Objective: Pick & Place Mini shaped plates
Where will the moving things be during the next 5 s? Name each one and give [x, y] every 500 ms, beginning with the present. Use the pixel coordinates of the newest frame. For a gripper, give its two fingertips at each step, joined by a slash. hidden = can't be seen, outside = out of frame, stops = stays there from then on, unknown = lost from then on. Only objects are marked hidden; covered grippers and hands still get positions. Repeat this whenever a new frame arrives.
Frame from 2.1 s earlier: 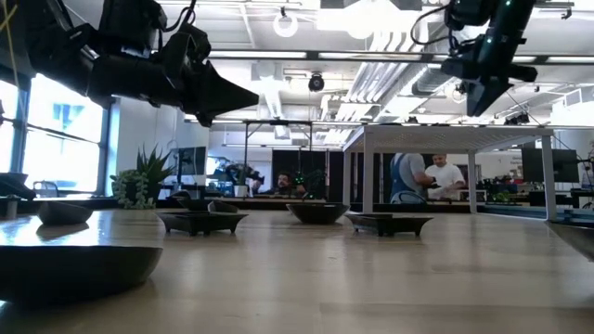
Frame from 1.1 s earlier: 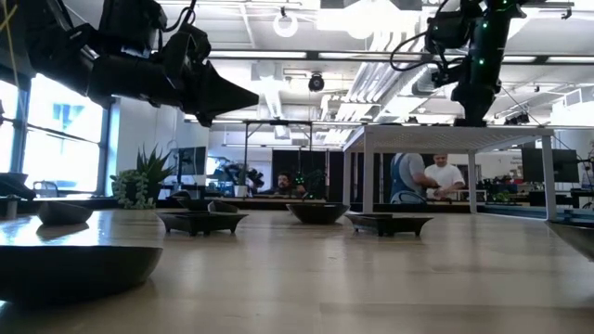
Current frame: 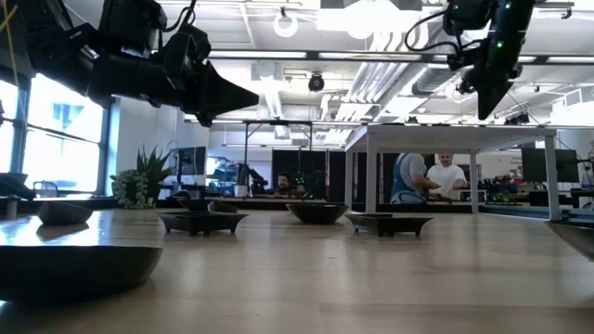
black square footed dish: [389, 225] [389, 225] [389, 225] [389, 225] [389, 225] [389, 225] [389, 225] [386, 224] [376, 223] [372, 222] [369, 221]
robot's left gripper: [258, 99]/[258, 99] [258, 97]/[258, 97] [258, 97]/[258, 97] [258, 97]/[258, 97] [259, 92]/[259, 92] [259, 98]/[259, 98] [257, 107]/[257, 107] stops
robot's right gripper: [481, 120]/[483, 119] [469, 136]/[469, 136] [462, 136]/[462, 136] [453, 100]/[453, 100] [432, 97]/[432, 97] [441, 116]/[439, 120] [408, 181]/[400, 179] [404, 219]/[399, 216] [401, 221]/[396, 219] [393, 220]/[390, 217] [391, 220]/[388, 218]

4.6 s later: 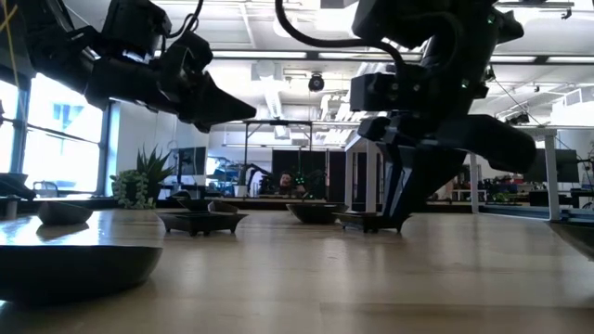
black square footed dish: [371, 222] [368, 221] [366, 221] [374, 198] [398, 141] [423, 84] [467, 86] [472, 110] [472, 118] [473, 120] [473, 124]
robot's right gripper: [393, 220]/[388, 217] [391, 220]/[388, 218] [388, 220]/[384, 218] [388, 230]/[380, 225] [381, 205]/[381, 205] [412, 80]/[412, 80] [472, 86]/[473, 86] [475, 109]/[475, 108] [473, 118]/[473, 117] [475, 119]/[475, 119] [473, 123]/[474, 123]

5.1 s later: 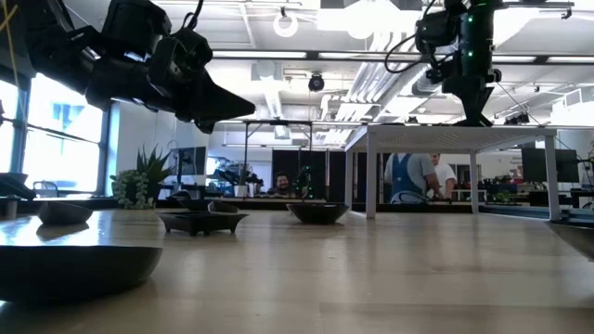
robot's right gripper: [474, 125]/[474, 125] [472, 125]/[475, 123] [451, 99]/[451, 99] [450, 80]/[450, 81] [562, 108]/[567, 118] outside outside outside [547, 183]/[547, 183] [534, 176]/[537, 179] [559, 227]/[558, 229]

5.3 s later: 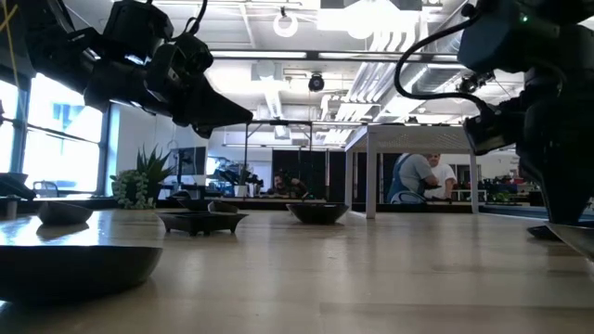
shallow black plate: [566, 233] [524, 176] [407, 63] [418, 96] [427, 122] hidden hidden hidden hidden hidden hidden
robot's left gripper: [251, 116]/[251, 116] [250, 117]/[250, 117] [250, 117]/[250, 116] [251, 116]/[251, 116] [251, 116]/[251, 116] [251, 116]/[251, 116] [251, 116]/[251, 116] [251, 116]/[251, 116] [250, 117]/[250, 117] [250, 117]/[250, 117] [239, 122]/[239, 122]
robot's right gripper: [566, 241]/[565, 242] [508, 184]/[508, 184] [408, 73]/[408, 73] [430, 105]/[430, 105] [433, 129]/[433, 129] [431, 130]/[432, 130] [429, 134]/[429, 134] [426, 133]/[431, 134] [427, 120]/[431, 122] [400, 87]/[400, 87] [408, 43]/[408, 43]

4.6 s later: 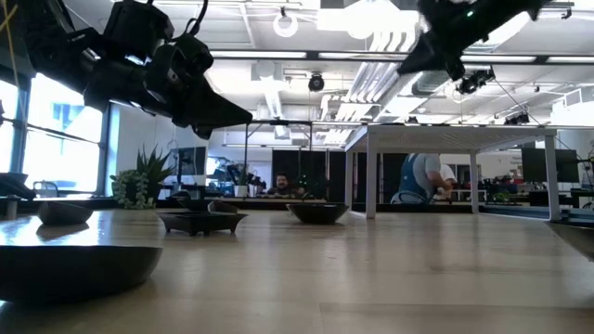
black oval bowl: hidden hidden hidden hidden hidden hidden hidden [321, 52] [314, 99] [311, 113] [311, 113]
robot's left gripper: [250, 117]/[250, 117] [232, 126]/[232, 126] [119, 141]/[107, 132] outside outside outside [187, 84]/[187, 84] [298, 72]/[298, 72] [291, 117]/[291, 117] [287, 125]/[287, 125] [288, 123]/[288, 123]
robot's right gripper: [396, 72]/[396, 72] [411, 41]/[411, 41] [420, 21]/[420, 21] [422, 18]/[422, 18] [422, 18]/[422, 18] [422, 18]/[422, 18] [425, 21]/[425, 21] [402, 60]/[402, 62] [366, 53]/[365, 50] [317, 81]/[315, 76] [316, 118]/[312, 111]

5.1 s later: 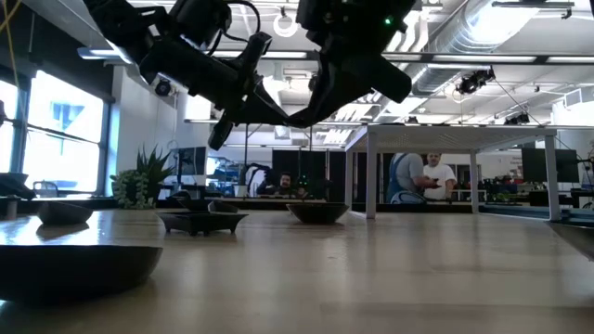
black oval bowl: [311, 113] [314, 107] [332, 77] [373, 77] [383, 86] [446, 181] [459, 213] [464, 219] [464, 219] [476, 220] [475, 220]
robot's left gripper: [288, 122]/[288, 122] [286, 124]/[286, 123] [268, 112]/[269, 95] [272, 101]/[273, 97] [273, 101]/[274, 100] [275, 98]/[275, 97] [276, 96]/[276, 95] [280, 92]/[280, 91] [262, 98]/[262, 97] stops
robot's right gripper: [317, 119]/[313, 113] [315, 113]/[315, 113] [343, 73]/[343, 73] [385, 78]/[385, 78] [397, 78]/[397, 78] [480, 183]/[480, 183] [496, 204]/[489, 202] [481, 136]/[462, 135] [505, 188]/[526, 198] [507, 217]/[525, 223] [505, 207]/[529, 216]

